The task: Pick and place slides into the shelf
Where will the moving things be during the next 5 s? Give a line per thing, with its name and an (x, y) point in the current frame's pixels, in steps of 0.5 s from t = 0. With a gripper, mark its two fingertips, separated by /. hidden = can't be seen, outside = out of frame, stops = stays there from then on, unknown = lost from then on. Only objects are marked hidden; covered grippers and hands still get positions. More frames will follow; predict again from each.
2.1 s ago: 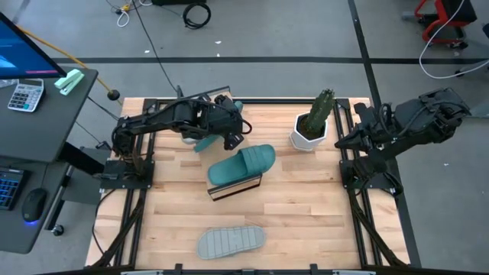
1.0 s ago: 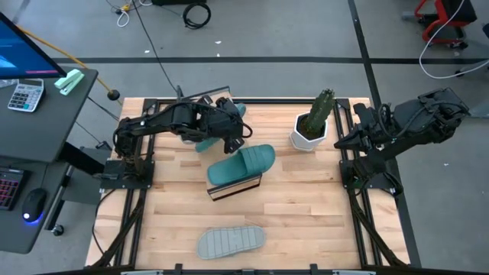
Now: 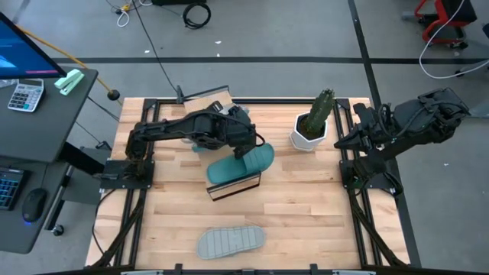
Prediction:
teal slide sandal: (221, 130) (226, 134) (228, 135) (229, 136) (232, 136) (234, 137) stops
robot's left gripper: (234, 122)/(235, 124) (243, 128)/(245, 130) (242, 128)/(243, 130) (246, 127)/(247, 129) (251, 128)/(255, 133) (252, 127)/(260, 135) (256, 119)/(264, 128) (286, 135)/(290, 144) (279, 142)/(279, 148) (228, 130)/(228, 135) (207, 129)/(206, 132)
robot's right gripper: (334, 148)/(334, 148) (333, 149)/(333, 149) (332, 149)/(332, 149) (332, 149)/(332, 149) (332, 150)/(332, 150) (331, 149)/(331, 148) (312, 151)/(312, 142) (322, 131)/(324, 120) (326, 130)/(327, 120) (287, 145)/(286, 135) (267, 145)/(263, 131)

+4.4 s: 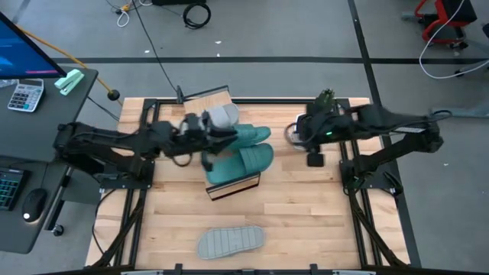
robot's left gripper: (237, 132)/(237, 136) (209, 130)/(209, 134) (204, 128)/(204, 132) (205, 129)/(205, 133) (206, 130)/(205, 133) (206, 131)/(205, 133) (206, 131)/(205, 133) (206, 131)/(205, 133) (206, 131)/(206, 133) (206, 133)/(206, 136) (207, 136)/(207, 138)
robot's right gripper: (293, 144)/(293, 134) (269, 145)/(266, 132) (264, 139)/(261, 129) (262, 135)/(262, 134) (261, 130)/(260, 128) (264, 138)/(263, 136) (262, 135)/(261, 133) (261, 135)/(260, 133) (264, 144)/(261, 138) (265, 136)/(262, 129) (259, 130)/(258, 124)

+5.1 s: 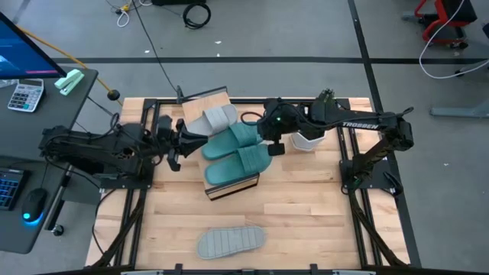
light grey slide sandal: (231, 241) (231, 241) (231, 241) (231, 241) (231, 241) (231, 241) (231, 241) (231, 241) (235, 241) (238, 240) (241, 240)
robot's left gripper: (208, 138)/(207, 140) (209, 144)/(210, 145) (209, 148)/(210, 151) (205, 173)/(204, 176) (181, 212)/(181, 214) (184, 241)/(186, 242) (188, 250)/(190, 251) (192, 246)/(199, 248) (200, 243)/(206, 245) (204, 243)/(210, 244) (208, 241)/(212, 242)
robot's right gripper: (258, 133)/(257, 128) (261, 148)/(261, 147) (288, 176)/(288, 169) (291, 211)/(292, 204) (290, 219)/(291, 212) (292, 225)/(294, 218) (296, 232)/(299, 222) (297, 237)/(301, 222) (296, 235)/(300, 221) (293, 231)/(298, 217) (293, 230)/(297, 217)

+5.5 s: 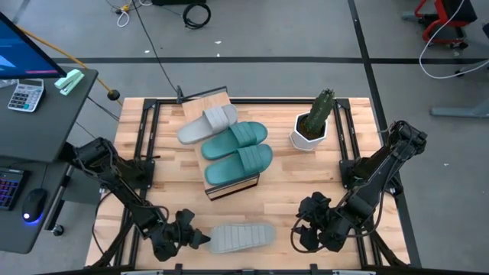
light grey slide sandal: (241, 238) (241, 238) (241, 238) (242, 239) (243, 207) (246, 175) (247, 155) (245, 154) (242, 154) (239, 151) (243, 134)
robot's left gripper: (207, 238)/(210, 239) (204, 240)/(211, 242) (214, 239)/(219, 240) (221, 244)/(222, 244) (221, 216)/(221, 216) (226, 183)/(226, 183) (224, 168)/(225, 169) (224, 168)/(225, 169) (225, 169)/(225, 170) (224, 165)/(224, 169) (209, 148)/(210, 155)
robot's right gripper: (292, 230)/(297, 217) (293, 230)/(297, 217) (291, 228)/(295, 214) (290, 225)/(294, 213) (285, 229)/(286, 215) (280, 192)/(282, 176) (269, 174)/(270, 162) (268, 153)/(270, 143) (260, 145)/(262, 136) (258, 143)/(259, 140) (264, 131)/(265, 127)

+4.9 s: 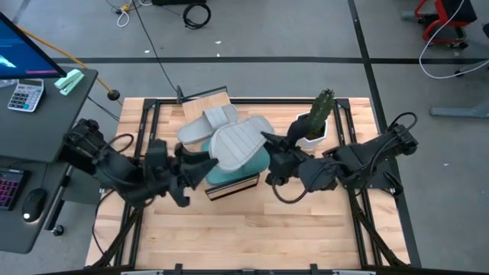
light grey slide sandal: (241, 143) (254, 98) (251, 83) (246, 72) (231, 73) (217, 74) (210, 73) (209, 72) (207, 75) (206, 81) (209, 76)
robot's left gripper: (215, 153)/(215, 159) (191, 140)/(194, 147) (186, 153)/(190, 158) (183, 147)/(183, 147) (161, 124)/(162, 124) (159, 127)/(159, 127) (161, 138)/(161, 138) (139, 196)/(138, 197) (144, 181)/(144, 181) (175, 134)/(175, 135) (181, 109)/(180, 109)
robot's right gripper: (261, 136)/(263, 133) (262, 117)/(265, 114) (247, 110)/(249, 107) (239, 95)/(241, 93) (218, 90)/(221, 89) (203, 95)/(205, 95) (203, 88)/(205, 88) (200, 91)/(202, 91) (199, 94)/(201, 94) (198, 101)/(200, 101) (205, 90)/(207, 89)

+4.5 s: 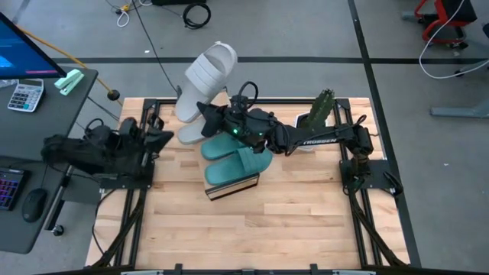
light grey slide sandal: (206, 81) (209, 76) (212, 71) (214, 67) (212, 70) (212, 72) (211, 72) (211, 73) (211, 73) (208, 69) (202, 62)
robot's left gripper: (175, 134)/(175, 135) (181, 109)/(180, 109) (180, 104)/(174, 101) (192, 108)/(183, 102) (192, 103)/(185, 98) (191, 100)/(187, 98) (192, 100)/(188, 97) (192, 101)/(187, 98) (191, 100)/(188, 99) (186, 94)/(184, 94) (181, 91)/(179, 91)
robot's right gripper: (198, 101)/(200, 101) (205, 90)/(207, 89) (206, 86)/(208, 86) (206, 87)/(208, 86) (204, 91)/(206, 91) (204, 91)/(206, 91) (204, 92)/(206, 91) (203, 93)/(205, 92) (202, 95)/(204, 94) (195, 102)/(203, 98) (195, 113)/(203, 108)

